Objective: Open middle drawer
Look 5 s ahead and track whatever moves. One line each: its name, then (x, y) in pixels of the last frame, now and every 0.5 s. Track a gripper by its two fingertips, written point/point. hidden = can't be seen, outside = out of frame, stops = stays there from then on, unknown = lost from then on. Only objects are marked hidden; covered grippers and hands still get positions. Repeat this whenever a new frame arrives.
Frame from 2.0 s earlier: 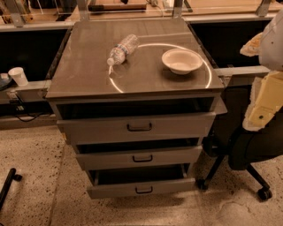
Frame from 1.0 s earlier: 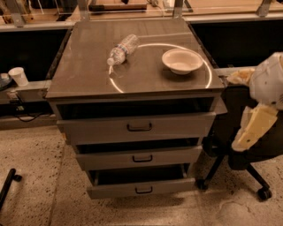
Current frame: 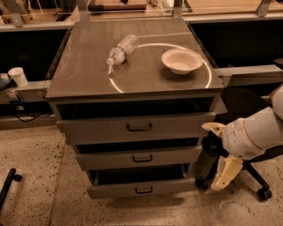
robot gripper: (203, 126)/(214, 188) (194, 127)/(202, 187) (183, 135)/(187, 193) (183, 135)/(189, 191) (183, 135)/(192, 189) (185, 137)/(197, 188) (191, 142)/(209, 189) (191, 143)/(208, 189) (188, 143)/(204, 188) (187, 145)/(201, 188) (185, 144)/(197, 186)

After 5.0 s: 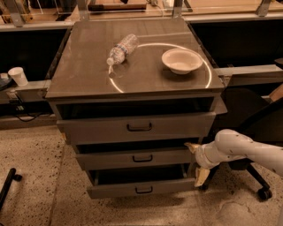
grey drawer with black handle: (139, 153) (139, 153) (139, 153) (139, 154) (139, 156) (139, 158) (139, 161) (139, 161) (139, 161) (139, 163) (140, 167)
robot gripper: (185, 144)/(197, 186) (185, 144)/(193, 183) (185, 144)/(191, 179) (185, 147)/(189, 177) (184, 149)/(188, 177) (184, 151)/(190, 182) (186, 151)/(196, 191) (185, 154)/(194, 191) (185, 158)/(193, 190) (184, 162)/(191, 190) (186, 170)/(190, 188)

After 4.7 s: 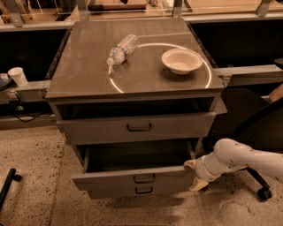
grey drawer with black handle: (139, 164) (140, 169) (140, 170) (140, 170) (140, 170) (140, 171) (140, 171) (140, 175) (140, 177) stops
robot gripper: (184, 164)/(191, 190) (186, 173)/(190, 187) (185, 172)/(190, 189) (183, 166)/(191, 192) (181, 168)/(190, 195) (179, 173)/(190, 198) (178, 179)/(189, 201) (182, 185)/(187, 195) (188, 190)/(190, 196) stops

